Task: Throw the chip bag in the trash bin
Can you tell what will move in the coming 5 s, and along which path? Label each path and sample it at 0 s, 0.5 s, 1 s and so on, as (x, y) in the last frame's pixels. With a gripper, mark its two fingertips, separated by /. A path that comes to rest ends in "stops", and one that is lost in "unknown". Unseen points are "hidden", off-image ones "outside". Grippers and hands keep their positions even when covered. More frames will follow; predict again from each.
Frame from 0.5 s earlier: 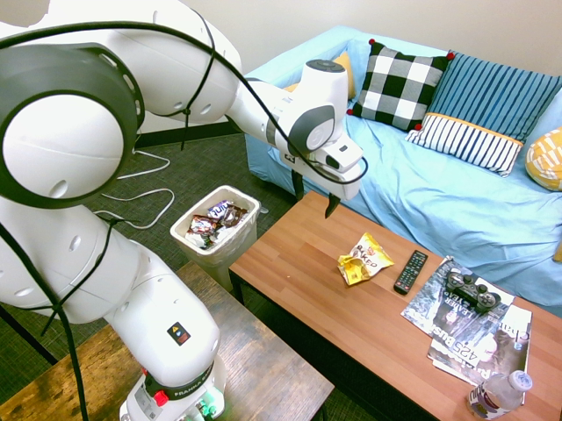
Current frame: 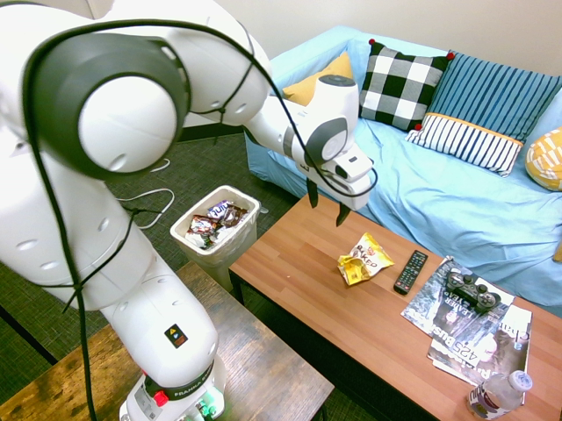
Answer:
yellow chip bag: (365, 260) (365, 260) (365, 260) (365, 260) (366, 261) (368, 264) (369, 256) (342, 216) (291, 179) (248, 180) (217, 182)
gripper: (339, 223)/(317, 206) (355, 244)/(336, 227) (352, 270)/(335, 254) (357, 276)/(342, 259) (359, 274)/(344, 258) (355, 270)/(346, 259) (352, 268)/(348, 263) (335, 221)/(335, 221) (259, 181)/(259, 181) (208, 191)/(208, 191) (209, 191)/(208, 190)

